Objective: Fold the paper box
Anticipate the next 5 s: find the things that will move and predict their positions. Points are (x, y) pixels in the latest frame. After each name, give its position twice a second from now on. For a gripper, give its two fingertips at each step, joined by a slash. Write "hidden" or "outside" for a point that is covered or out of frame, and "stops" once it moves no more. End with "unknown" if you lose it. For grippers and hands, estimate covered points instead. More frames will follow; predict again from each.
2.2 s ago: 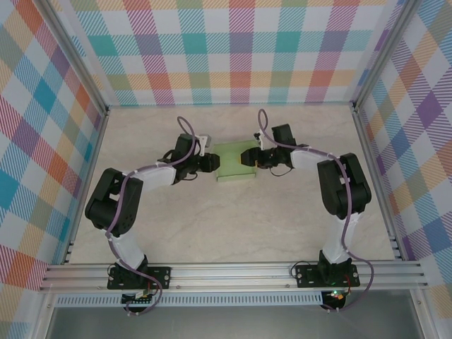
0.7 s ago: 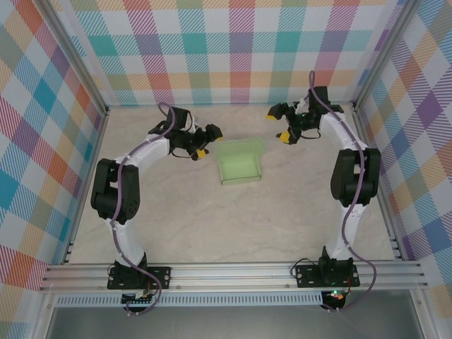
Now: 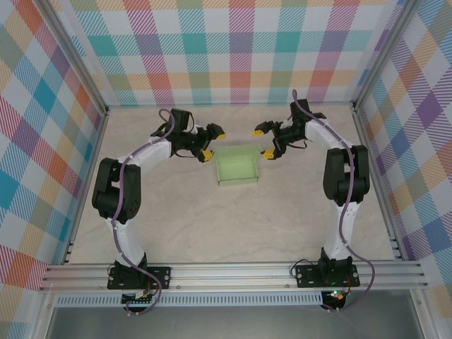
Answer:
green paper box: (237, 165) (240, 166) (242, 166) (243, 165) (243, 162) (245, 163) (248, 164) (251, 165) (256, 166) (258, 168) (258, 170)
robot's left gripper: (216, 153)/(225, 137) (221, 154)/(230, 138) (223, 153)/(231, 137) (225, 151)/(234, 134) (227, 146)/(236, 128) (229, 149)/(238, 131) (231, 150)/(240, 132) (234, 153)/(243, 135) (238, 158)/(249, 140) (242, 169)/(256, 154) (237, 172)/(253, 161)
robot's right gripper: (253, 136)/(260, 153) (251, 143)/(258, 158) (253, 146)/(259, 159) (253, 147)/(260, 159) (253, 143)/(260, 157) (253, 145)/(261, 158) (253, 145)/(261, 159) (254, 148)/(262, 161) (256, 152)/(266, 165) (256, 153)/(267, 166) (262, 153)/(274, 167)

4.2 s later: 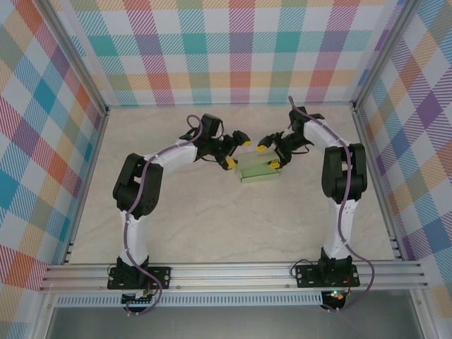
green paper box: (258, 167) (258, 169) (258, 171) (256, 173) (254, 174) (254, 175) (254, 175) (254, 175) (254, 173) (251, 165) (251, 160)
robot's left gripper: (239, 162)/(251, 145) (240, 169)/(256, 155) (236, 172)/(252, 162) (233, 172)/(251, 163) (230, 172)/(248, 166) (222, 165)/(241, 162) (222, 165)/(239, 167) (226, 168)/(238, 169) (228, 170)/(237, 167) (230, 168)/(235, 165) (231, 167)/(234, 163)
robot's right gripper: (257, 152)/(266, 165) (258, 153)/(270, 167) (263, 151)/(276, 166) (274, 154)/(288, 166) (272, 171)/(285, 179) (271, 177)/(284, 183) (271, 168)/(285, 175) (272, 165)/(283, 172) (275, 156)/(286, 164) (274, 154)/(284, 162) (273, 151)/(282, 160)

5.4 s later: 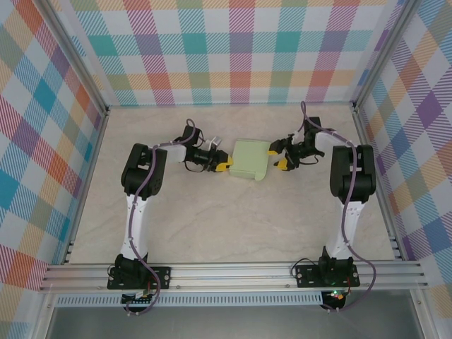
green paper box: (249, 159) (245, 155) (244, 156) (246, 157) (248, 157) (251, 164) (251, 168) (253, 168) (256, 167) (251, 168) (244, 172)
robot's left gripper: (230, 166)/(231, 163) (226, 165)/(228, 162) (226, 165)/(227, 163) (226, 166)/(227, 163) (215, 161)/(221, 154) (221, 154)/(233, 165) (244, 162)/(252, 182) (249, 166)/(254, 178) (249, 166)/(253, 176) (235, 167)/(238, 176) (229, 173)/(232, 183)
robot's right gripper: (268, 154)/(275, 164) (262, 148)/(269, 162) (245, 150)/(252, 162) (241, 151)/(248, 159) (243, 153)/(251, 159) (252, 158)/(260, 165) (252, 159)/(259, 167) (251, 162)/(258, 170) (263, 150)/(277, 166) (286, 144)/(306, 149) (258, 167)/(262, 146)

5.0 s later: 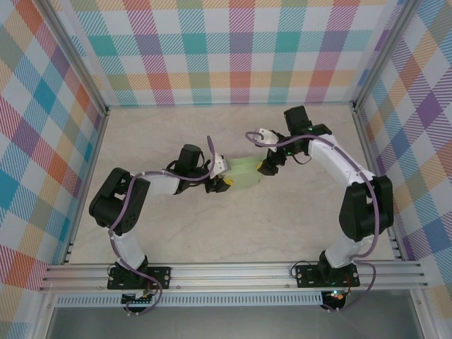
green paper box: (244, 172) (242, 175) (242, 172) (244, 170) (242, 165) stops
robot's left gripper: (229, 173)/(232, 183) (230, 174)/(232, 184) (223, 169)/(227, 182) (215, 163)/(222, 176) (208, 144)/(219, 145) (217, 152)/(226, 147) (221, 149)/(229, 145) (216, 148)/(226, 145) (223, 145)/(232, 141) (225, 149)/(234, 146) (226, 151)/(235, 146)
robot's right gripper: (258, 167)/(263, 146) (251, 182)/(247, 164) (253, 176)/(251, 165) (253, 175)/(252, 163) (249, 170)/(252, 159) (248, 168)/(252, 158) (248, 167)/(252, 158) (249, 169)/(253, 160) stops

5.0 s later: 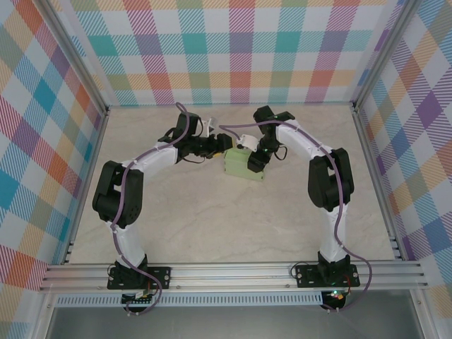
green paper box: (245, 163) (245, 163) (245, 164) (237, 176) (238, 177) (243, 179) (243, 178) (243, 178) (241, 179) stops
robot's left gripper: (226, 151)/(235, 146) (227, 151)/(236, 145) (227, 151)/(236, 144) (198, 150)/(210, 161) (215, 172)/(219, 191) (217, 169)/(222, 188) (204, 154)/(218, 162) (210, 178)/(227, 180) (210, 176)/(226, 177) stops
robot's right gripper: (251, 170)/(255, 161) (251, 170)/(256, 159) (252, 171)/(254, 160) (247, 179)/(246, 168) (248, 181)/(247, 168) (246, 165)/(249, 149) (273, 141)/(285, 140) (266, 159)/(274, 161) (261, 163)/(269, 163) (261, 167)/(270, 163) (258, 168)/(265, 165)

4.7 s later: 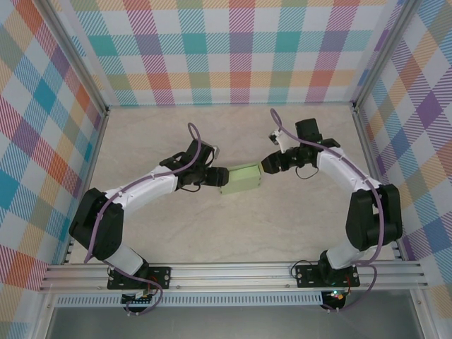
green paper box: (240, 179) (239, 179) (239, 179) (238, 179) (237, 179) (237, 179) (236, 180) (236, 188) stops
robot's left gripper: (210, 176)/(225, 177) (213, 175)/(225, 177) (215, 174)/(226, 175) (216, 174)/(226, 175) (216, 173)/(226, 175) (216, 173)/(226, 175) (215, 173)/(225, 174) (212, 173)/(227, 175) (210, 170)/(232, 178) (207, 182)/(222, 202) (209, 184)/(224, 203)
robot's right gripper: (261, 166)/(269, 162) (256, 170)/(262, 167) (256, 169)/(260, 167) (254, 167)/(258, 165) (255, 166)/(258, 166) (255, 166)/(257, 166) (254, 165)/(255, 165) (256, 173)/(257, 172) stops

